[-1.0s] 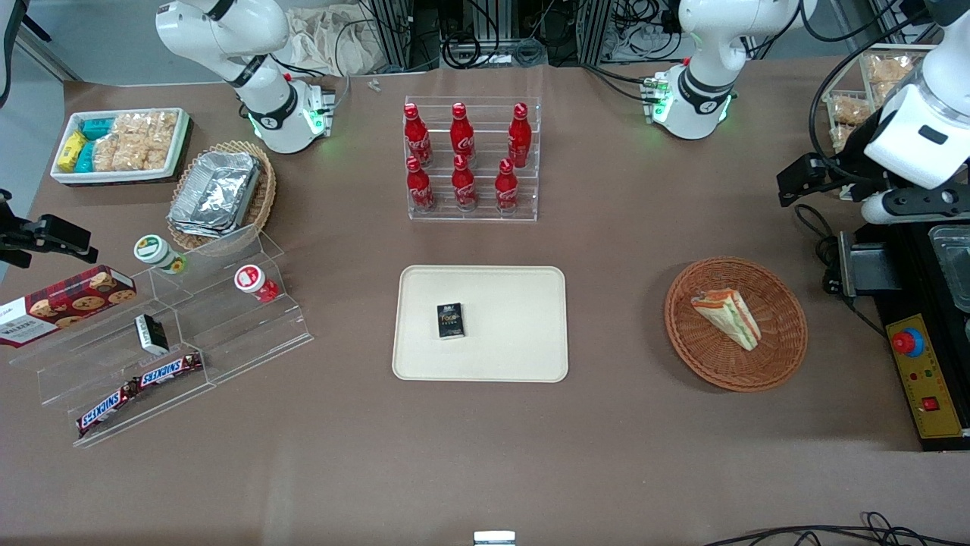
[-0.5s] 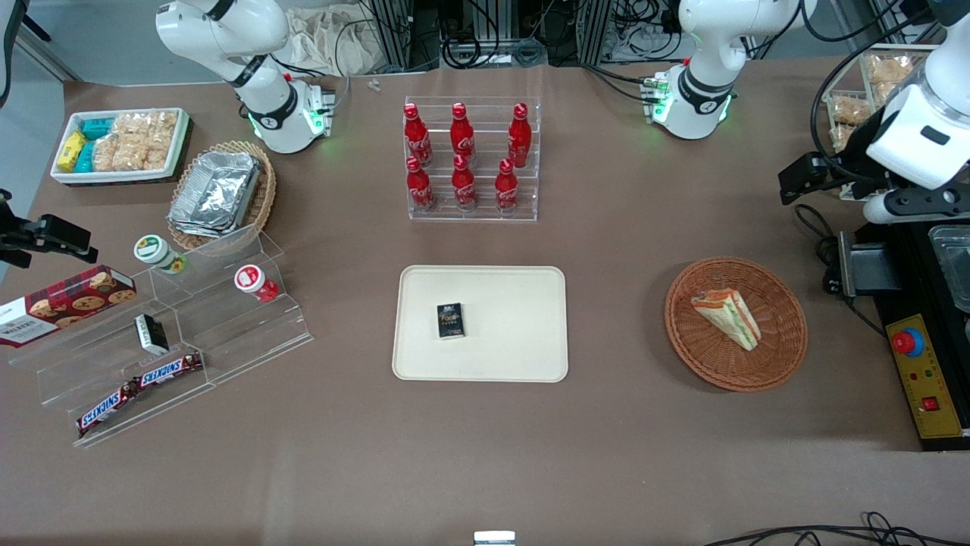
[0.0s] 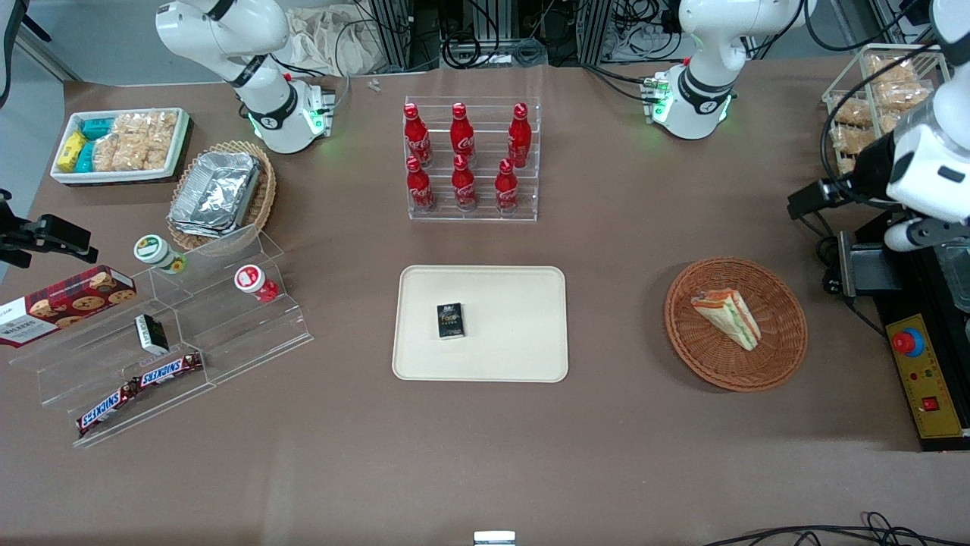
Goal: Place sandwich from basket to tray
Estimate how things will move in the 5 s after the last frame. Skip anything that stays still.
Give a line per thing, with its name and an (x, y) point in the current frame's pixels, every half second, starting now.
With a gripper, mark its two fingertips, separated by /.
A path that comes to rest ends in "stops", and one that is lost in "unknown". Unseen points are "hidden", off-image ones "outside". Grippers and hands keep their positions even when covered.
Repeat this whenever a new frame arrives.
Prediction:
wrapped triangular sandwich: (729, 315) (729, 315) (729, 315) (729, 315) (729, 315) (732, 315) (715, 303) (674, 280) (610, 287) (562, 306) (549, 312)
gripper: (795, 223)/(852, 208) (775, 269)/(818, 244) (745, 308)/(775, 278) (727, 321)/(753, 290) (716, 325)/(740, 295) (723, 320)/(733, 306) (745, 303)/(750, 296) (694, 272)/(701, 268) (602, 269)/(609, 267) (548, 288)/(555, 288) (544, 302)/(551, 302)

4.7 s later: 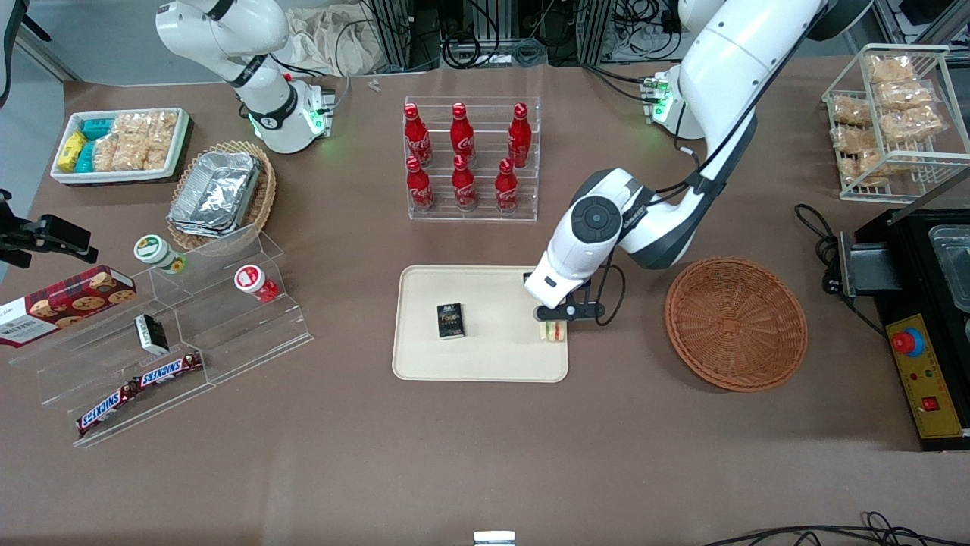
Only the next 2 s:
gripper: (545, 295)/(552, 294) (540, 303)/(554, 303) (543, 315)/(585, 311) (605, 282)/(656, 275) (717, 244)/(777, 238)

